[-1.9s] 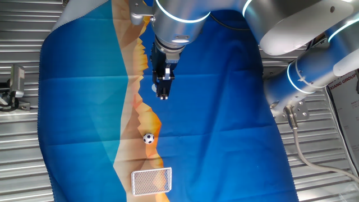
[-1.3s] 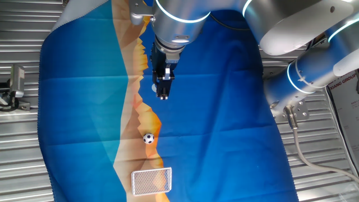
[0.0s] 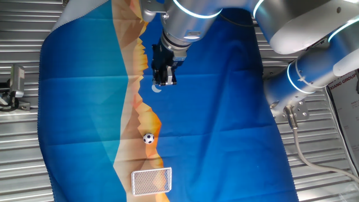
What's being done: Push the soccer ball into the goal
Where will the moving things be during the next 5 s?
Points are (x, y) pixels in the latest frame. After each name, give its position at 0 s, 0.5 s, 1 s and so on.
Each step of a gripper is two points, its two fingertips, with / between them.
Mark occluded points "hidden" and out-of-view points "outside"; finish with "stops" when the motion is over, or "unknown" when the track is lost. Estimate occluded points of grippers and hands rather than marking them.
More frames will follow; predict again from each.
gripper: (156, 83)/(155, 79) (156, 81)/(156, 81) (155, 82)/(155, 82) (155, 85)/(155, 85) (155, 87)/(155, 87) (154, 90)/(154, 90) (153, 92)/(153, 92) (153, 93)/(153, 93) (153, 94)/(153, 94) (152, 97)/(152, 97) (150, 100)/(150, 100)

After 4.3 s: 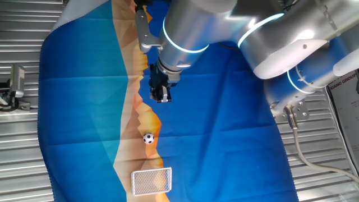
gripper: (153, 96)/(153, 96) (151, 98)/(151, 98) (148, 102)/(148, 102) (146, 106)/(146, 106) stops

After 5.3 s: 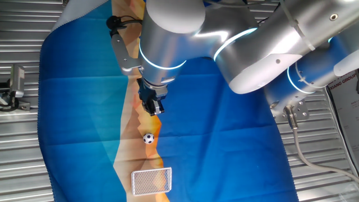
gripper: (146, 107)/(146, 107) (146, 107)/(146, 107) (147, 108)/(147, 108) (145, 110)/(145, 110) (145, 112)/(145, 112) (144, 113)/(144, 113) (143, 114)/(143, 114) (143, 115)/(143, 115) (142, 118)/(142, 118) (143, 119)/(143, 119) (142, 121)/(142, 121)

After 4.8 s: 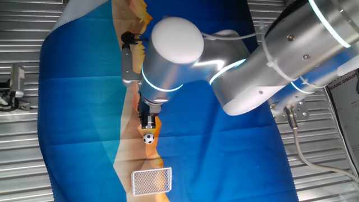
small black and white soccer ball: (149, 139) (149, 139) (149, 139) (149, 139) (149, 139) (149, 139) (149, 141) (149, 144) stops
gripper: (142, 120)/(142, 120) (143, 122)/(143, 122) (143, 125)/(143, 125) (144, 127)/(144, 127) (144, 128)/(144, 128) (144, 128)/(144, 128) (144, 133)/(144, 133) (144, 133)/(144, 133) (144, 133)/(144, 133) (146, 133)/(146, 133) (147, 136)/(147, 136)

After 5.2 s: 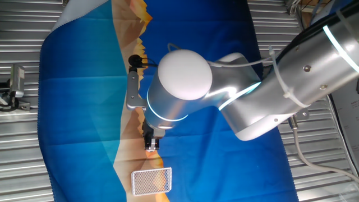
small black and white soccer ball: (150, 147) (149, 151) (149, 156) (149, 159) stops
gripper: (146, 137)/(146, 137) (145, 141)/(145, 141) (146, 140)/(146, 140) (146, 140)/(146, 140) (145, 142)/(145, 142) (145, 144)/(145, 144) (144, 145)/(144, 145) (144, 147)/(144, 147) stops

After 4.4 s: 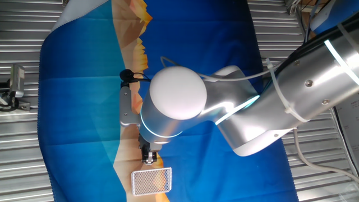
small black and white soccer ball: (149, 159) (149, 159) (149, 159) (149, 159) (149, 159) hidden hidden (152, 167) (152, 167) (152, 164) (151, 163)

